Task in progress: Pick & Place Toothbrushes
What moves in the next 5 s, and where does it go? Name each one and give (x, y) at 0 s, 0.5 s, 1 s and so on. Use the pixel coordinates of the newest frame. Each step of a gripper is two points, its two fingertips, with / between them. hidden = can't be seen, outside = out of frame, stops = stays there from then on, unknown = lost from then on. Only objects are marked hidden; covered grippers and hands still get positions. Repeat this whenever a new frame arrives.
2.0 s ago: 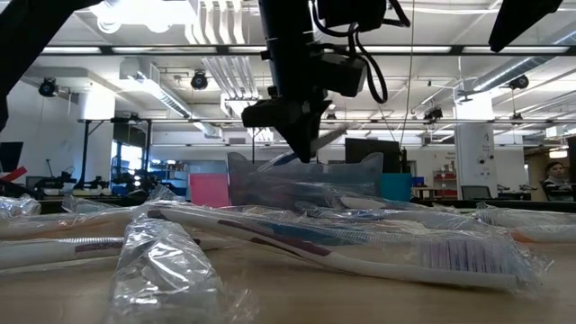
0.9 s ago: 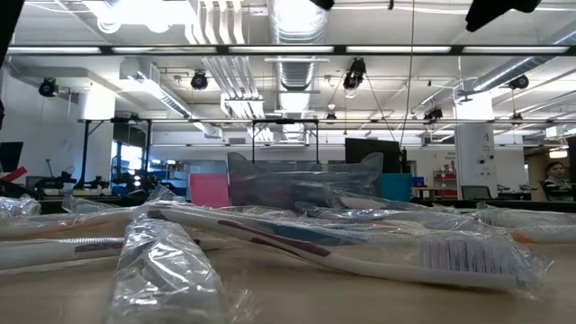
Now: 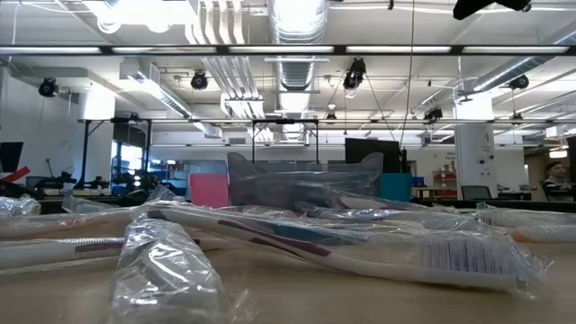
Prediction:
wrapped orange and white toothbrush: (542, 233) (542, 233) (542, 233) (542, 233) (542, 233) (542, 233) (542, 233) (543, 234) (538, 217) (510, 126) (482, 36)
robot's left gripper: outside (268, 7)/(269, 2) (227, 8)/(225, 3) (216, 43)/(213, 40) (214, 53)/(210, 50) (214, 54)/(210, 51) (214, 54)/(210, 51) (213, 58)/(209, 55) (213, 59)/(209, 55) (212, 60)/(209, 56) (215, 49)/(211, 43)
robot's right gripper: (457, 16)/(457, 19) outside outside outside outside (527, 7)/(509, 26) outside outside outside outside (519, 57)/(514, 59)

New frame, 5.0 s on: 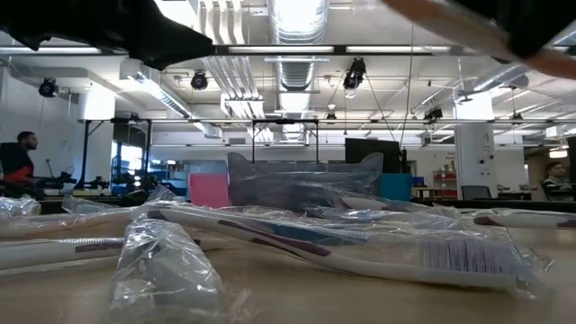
wrapped orange and white toothbrush: (482, 36) hidden hidden hidden hidden hidden (251, 14) (278, 21) (300, 27) (308, 33) (310, 36)
robot's left gripper: (215, 49)/(211, 43) (207, 43)/(198, 17) outside outside outside outside outside (310, 31)/(310, 29) (316, 10)/(316, 8) (326, 40)/(327, 39) (325, 42)/(325, 41)
robot's right gripper: (519, 57)/(514, 59) outside outside outside outside outside outside outside (384, 6)/(385, 6) (371, 71)/(371, 71) outside

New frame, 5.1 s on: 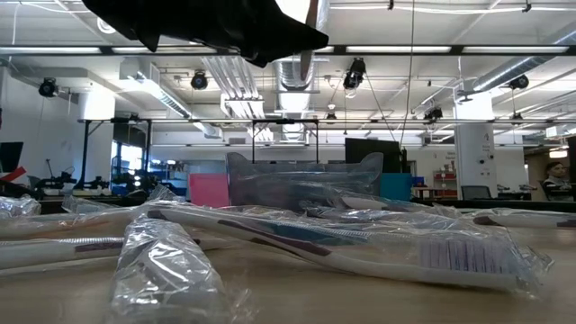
wrapped orange and white toothbrush: (310, 36) (309, 26) (309, 23) (311, 22) (311, 22) (310, 23) (310, 24) (310, 25) (326, 25) (382, 28) (370, 58)
robot's left gripper: (325, 42)/(325, 41) (327, 20)/(327, 18) (329, 11)/(328, 9) (329, 11)/(329, 9) (329, 13)/(329, 11) (328, 17)/(328, 15) (328, 19)/(328, 17) (328, 21)/(328, 17) (328, 21)/(328, 16) (320, 47)/(320, 45) (318, 51)/(318, 51)
robot's right gripper: outside outside outside outside outside outside outside outside outside (379, 11)/(379, 12) (365, 67)/(365, 67)

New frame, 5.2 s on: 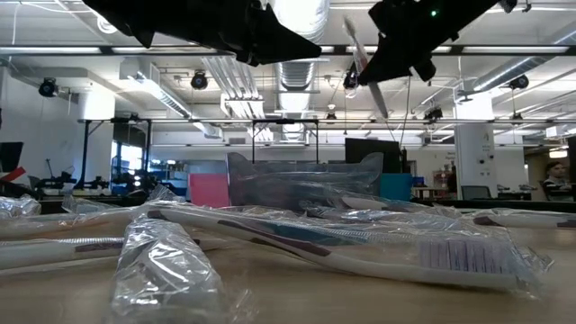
wrapped orange and white toothbrush: (365, 69) (362, 83) (362, 106) hidden hidden hidden hidden hidden hidden hidden hidden
robot's left gripper: (318, 52)/(318, 52) (315, 45)/(315, 44) (286, 37)/(286, 36) (243, 35)/(243, 35) (229, 30)/(229, 30) (229, 30)/(229, 30) (229, 30)/(229, 29) (227, 36)/(227, 36) (225, 43)/(225, 43) (227, 39)/(227, 39) (228, 34)/(228, 34)
robot's right gripper: (359, 82)/(360, 83) (358, 98)/(359, 98) (358, 110)/(359, 111) (341, 156)/(343, 157) (349, 190)/(351, 191) (345, 188)/(356, 190) (338, 153)/(352, 159) (334, 77)/(341, 82) (362, 42)/(363, 44) (403, 56)/(403, 57) (433, 58)/(433, 58)

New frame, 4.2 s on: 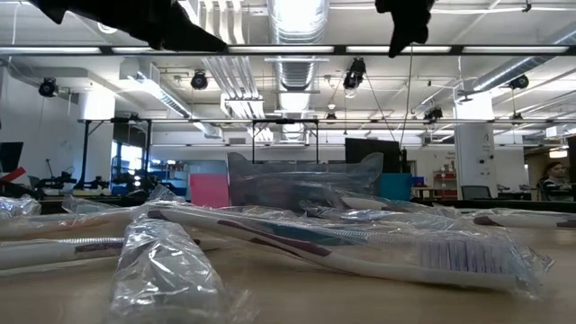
wrapped purple and white toothbrush: (526, 219) (526, 219) (526, 219) (526, 219) (526, 219) (526, 219) (526, 219) (526, 219) (524, 219) (524, 212) (527, 134)
robot's left gripper: (226, 47)/(226, 47) (228, 35)/(228, 36) (228, 34)/(228, 34) (225, 47)/(225, 46) (214, 75)/(214, 75) (199, 103)/(199, 102) stops
robot's right gripper: (388, 55)/(388, 56) (421, 56)/(421, 57) (443, 73)/(443, 73) (511, 131)/(510, 131) (544, 89)/(543, 89) (568, 148)/(550, 149) outside/(547, 195) outside/(555, 220) (574, 236)/(561, 233) outside (567, 172)/(564, 173)

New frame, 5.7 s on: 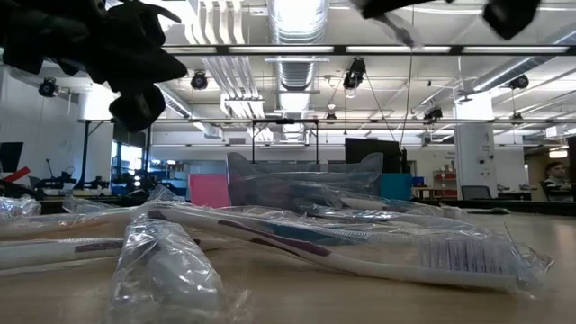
wrapped purple and white toothbrush: (382, 16) (303, 17) (292, 16) (286, 17) (283, 17) (281, 18) (284, 25) (284, 25) (264, 62) (244, 99) (234, 125)
robot's left gripper: (185, 72)/(184, 69) (194, 74)/(192, 69) (229, 70)/(228, 41) (277, 37)/(275, 2) (301, 27)/outside (299, 19)/(298, 10) (304, 20)/(303, 14) (306, 30)/(306, 26) (262, 82)/(263, 80) (244, 112)/(246, 111) (243, 148)/(245, 147)
robot's right gripper: (367, 13)/(365, 11) (314, 20)/(312, 17) (301, 14)/(299, 11) (300, 16)/(298, 13) (300, 17)/(298, 14) (300, 15)/(298, 12) (305, 24)/(295, 2) (337, 2)/outside (386, 43)/(394, 33) (441, 84)/(447, 82) (466, 99)/(471, 99)

